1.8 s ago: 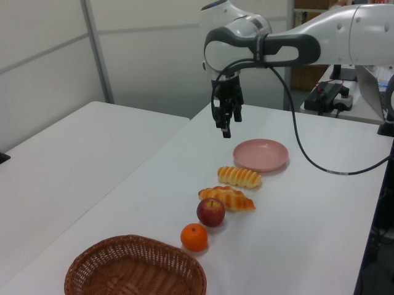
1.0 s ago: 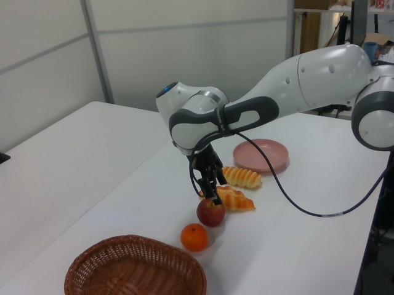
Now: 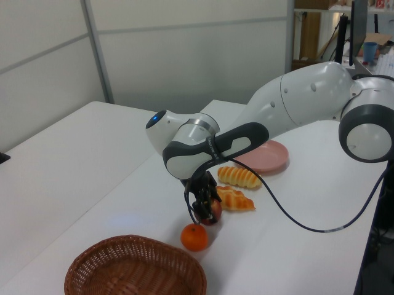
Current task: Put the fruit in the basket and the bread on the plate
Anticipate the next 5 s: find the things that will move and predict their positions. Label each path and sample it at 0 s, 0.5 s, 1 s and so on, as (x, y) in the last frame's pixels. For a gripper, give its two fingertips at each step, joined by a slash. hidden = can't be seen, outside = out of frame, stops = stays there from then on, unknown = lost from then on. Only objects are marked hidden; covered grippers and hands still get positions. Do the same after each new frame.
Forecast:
red apple: (208, 211) (189, 205) (171, 239) (149, 272) (131, 291) (125, 294) stops
golden croissant: (227, 199) (227, 199) (227, 199) (227, 199) (227, 199) (227, 199) (227, 199) (227, 199) (227, 199) (226, 194) (236, 169)
gripper: (219, 203)/(215, 221) (201, 196)/(197, 215) (168, 220)/(165, 244) (170, 241)/(170, 272) (175, 204)/(170, 231) (221, 166)/(215, 187) (229, 179)/(224, 201) (230, 182)/(226, 203) (230, 189)/(228, 203) (229, 193)/(229, 198) (230, 159)/(228, 163)

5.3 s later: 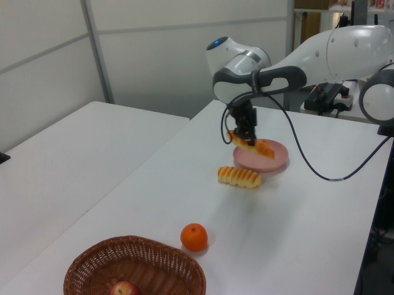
golden croissant: (251, 145) (264, 154) (263, 157) stops
orange: (194, 237) (194, 237) (194, 237) (194, 237) (194, 237) (194, 237) (193, 238) (190, 233) (165, 225) (144, 243) (141, 265)
gripper: (255, 141)/(253, 144) (268, 147)/(266, 151) (258, 138)/(251, 150) (219, 165)/(214, 184) (207, 201)/(207, 222) (202, 222)/(202, 246) (197, 225)/(195, 250) (196, 226)/(195, 246) (179, 208)/(174, 228) (146, 231)/(139, 254) (153, 245)/(146, 273)

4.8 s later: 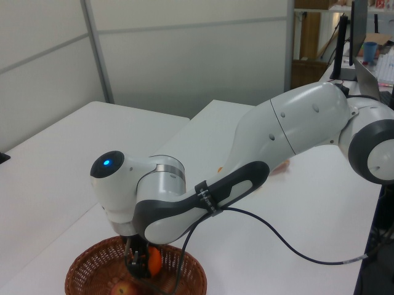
orange: (147, 261) (137, 268) (142, 265) stops
pale ridged bread roll: (239, 177) (239, 177) (239, 177) (239, 177) (239, 177) (240, 177) (240, 168) (252, 141) (266, 130) (268, 139) (268, 141)
gripper: (152, 248)/(147, 274) (150, 232)/(142, 261) (186, 175)/(173, 197) (230, 157)/(218, 176) (241, 166)/(232, 186) (244, 169)/(239, 180) (241, 171)/(240, 175) (254, 139)/(252, 141) (271, 124)/(269, 126) (273, 122)/(264, 133) (260, 117)/(244, 132)

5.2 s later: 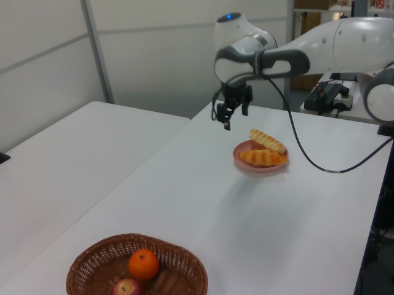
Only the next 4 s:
gripper: (246, 115)/(230, 129) (236, 111)/(219, 123) (237, 113)/(222, 125) stops

